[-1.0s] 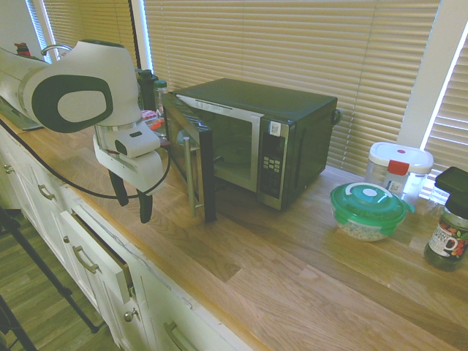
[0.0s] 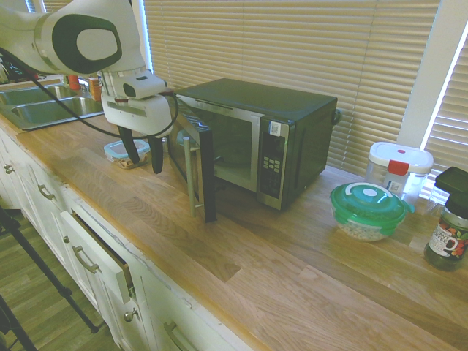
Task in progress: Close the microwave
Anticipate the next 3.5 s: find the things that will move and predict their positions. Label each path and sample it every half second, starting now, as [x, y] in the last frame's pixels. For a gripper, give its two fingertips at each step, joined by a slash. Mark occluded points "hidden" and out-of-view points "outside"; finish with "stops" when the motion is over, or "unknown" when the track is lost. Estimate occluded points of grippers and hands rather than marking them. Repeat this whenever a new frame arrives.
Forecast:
microwave door: [189, 154] [189, 153] [197, 151] [206, 148] [209, 146] stops
white gripper with black fingers: [136, 163]/[157, 173] [154, 147]/[176, 156] [178, 140]/[201, 149] [197, 135]/[220, 144] [200, 130]/[224, 140] [198, 128]/[225, 138] [187, 126]/[215, 135] [173, 130]/[201, 140]

